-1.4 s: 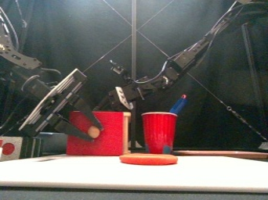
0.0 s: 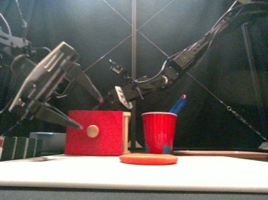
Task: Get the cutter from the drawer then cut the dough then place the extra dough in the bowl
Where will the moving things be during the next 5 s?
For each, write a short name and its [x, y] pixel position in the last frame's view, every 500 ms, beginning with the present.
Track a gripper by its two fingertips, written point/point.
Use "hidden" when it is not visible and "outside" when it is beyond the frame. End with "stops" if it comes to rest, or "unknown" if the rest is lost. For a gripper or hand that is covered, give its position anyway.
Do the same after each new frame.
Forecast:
round metal cutter with handle: hidden hidden hidden hidden hidden hidden hidden hidden hidden [96, 106] [115, 87]
robot's left gripper: [78, 117]/[97, 88] [85, 47]/[79, 14] [85, 38]/[77, 18] [80, 35]/[74, 18] [80, 35]/[74, 18] [79, 39]/[74, 23] [78, 41]/[73, 24] [78, 45]/[73, 29] [77, 48]/[74, 33] [77, 52]/[76, 38] [76, 56]/[76, 43]
robot's right gripper: [95, 112]/[95, 112] [93, 108]/[94, 108] [92, 77]/[92, 77] [102, 81]/[104, 84] [101, 90]/[105, 95] [102, 106]/[106, 110] [102, 113]/[106, 115] [102, 115]/[105, 116] [101, 109]/[102, 110] [100, 88]/[101, 90] [116, 64]/[116, 66]

